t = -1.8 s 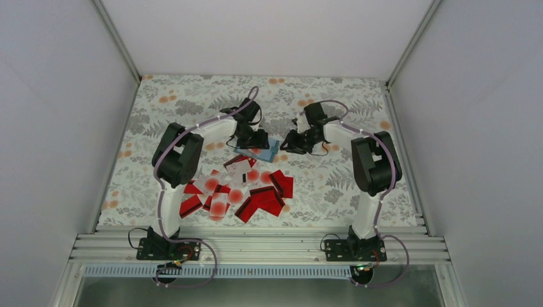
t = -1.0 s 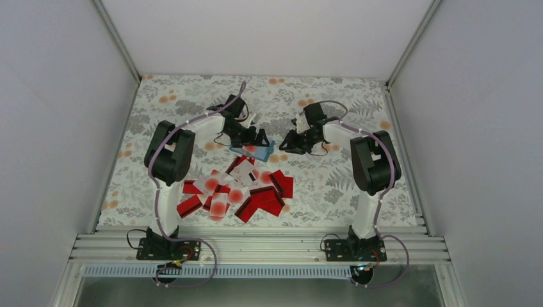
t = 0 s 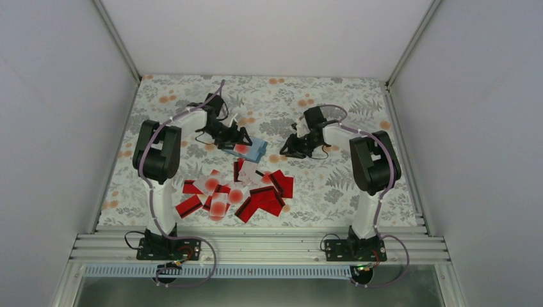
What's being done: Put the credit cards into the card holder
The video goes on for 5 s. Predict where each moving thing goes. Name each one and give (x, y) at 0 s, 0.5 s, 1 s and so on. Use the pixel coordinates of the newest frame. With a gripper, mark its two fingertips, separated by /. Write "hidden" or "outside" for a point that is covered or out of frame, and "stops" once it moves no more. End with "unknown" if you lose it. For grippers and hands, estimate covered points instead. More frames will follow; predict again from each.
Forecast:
robot's left gripper: (237, 148)/(251, 144) (235, 144)/(247, 143) (234, 142)/(245, 142) (237, 143)/(248, 143) (244, 146)/(254, 147) (249, 149)/(260, 149) (259, 147)/(268, 149) (253, 138)/(262, 140) (241, 139)/(250, 141) (235, 145)/(244, 147) (234, 146)/(241, 148)
robot's right gripper: (281, 153)/(286, 155) (278, 155)/(283, 157) (270, 154)/(274, 155) (270, 155)/(274, 156) (266, 153)/(269, 154) (268, 153)/(271, 154) (272, 152)/(275, 153) (277, 150)/(284, 151) (274, 152)/(284, 149) (267, 154)/(277, 148) (273, 147)/(282, 141)

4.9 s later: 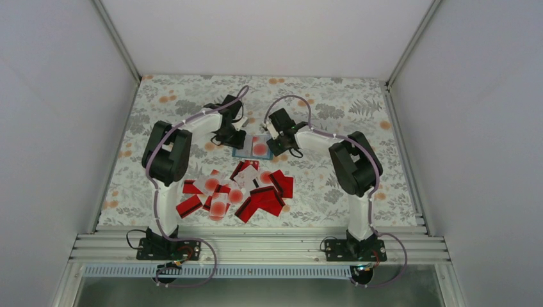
teal card holder: (253, 147) (253, 147) (253, 146) (254, 146) (254, 146) (255, 146) (259, 147) stops
robot's left gripper: (234, 146)/(241, 148) (234, 146)/(241, 148) (230, 145)/(242, 147) (222, 146)/(231, 145) (232, 139)/(241, 137) (238, 140)/(245, 137) (240, 140)/(247, 136) (250, 135)/(256, 132) (268, 144)/(275, 142) (265, 141)/(272, 139) (243, 131)/(250, 129)

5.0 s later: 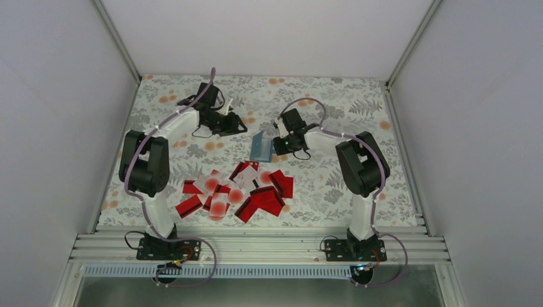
robot's left gripper: (240, 132)/(247, 131) (249, 152)/(254, 152) stops
robot's right gripper: (276, 149)/(277, 148) (276, 149)/(277, 149) (276, 150)/(277, 149) (267, 150)/(271, 149) (264, 139)/(269, 138) (275, 151)/(279, 151) (271, 152)/(274, 152) (270, 150)/(273, 151) (272, 148)/(275, 148) (270, 148)/(273, 148) (268, 147)/(271, 148)

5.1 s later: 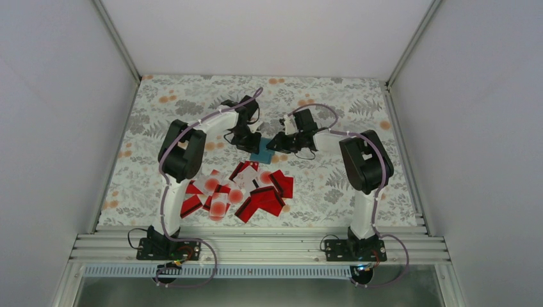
robot's left gripper: (252, 152)/(258, 154) (252, 153)/(258, 154) (252, 153)/(258, 154) (252, 153)/(258, 154) (252, 153)/(258, 154) (252, 153)/(258, 154) (256, 154)/(264, 154) (257, 155)/(267, 156) (257, 153)/(271, 154) (260, 149)/(271, 150) (262, 145)/(272, 146)
robot's right gripper: (268, 146)/(271, 147) (267, 149)/(270, 149) (269, 151)/(271, 152) (267, 149)/(270, 150) (266, 149)/(268, 150) (264, 147)/(266, 147) (265, 146)/(266, 147) (264, 146)/(266, 146) (265, 146)/(266, 146) (264, 135)/(265, 135) (278, 137)/(280, 137)

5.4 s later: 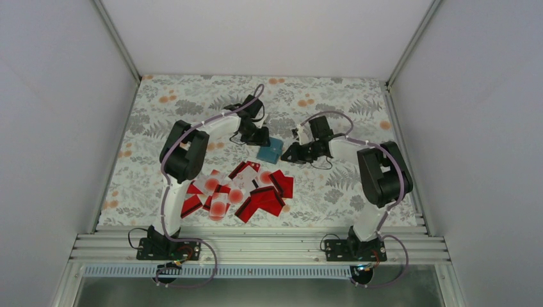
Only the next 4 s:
robot's left gripper: (262, 145)/(269, 145) (262, 145)/(269, 146) (262, 145)/(269, 146) (262, 145)/(269, 145) (262, 145)/(268, 145) (262, 145)/(268, 145) (261, 144)/(267, 145) (253, 134)/(265, 135) (203, 95)/(232, 98)
robot's right gripper: (282, 158)/(284, 159) (278, 150)/(279, 151) (275, 149)/(277, 149) (271, 148)/(273, 149) (270, 148)/(272, 148) (269, 146)/(271, 146) (269, 145)/(270, 145) (265, 111)/(276, 110) (297, 93)/(326, 86)

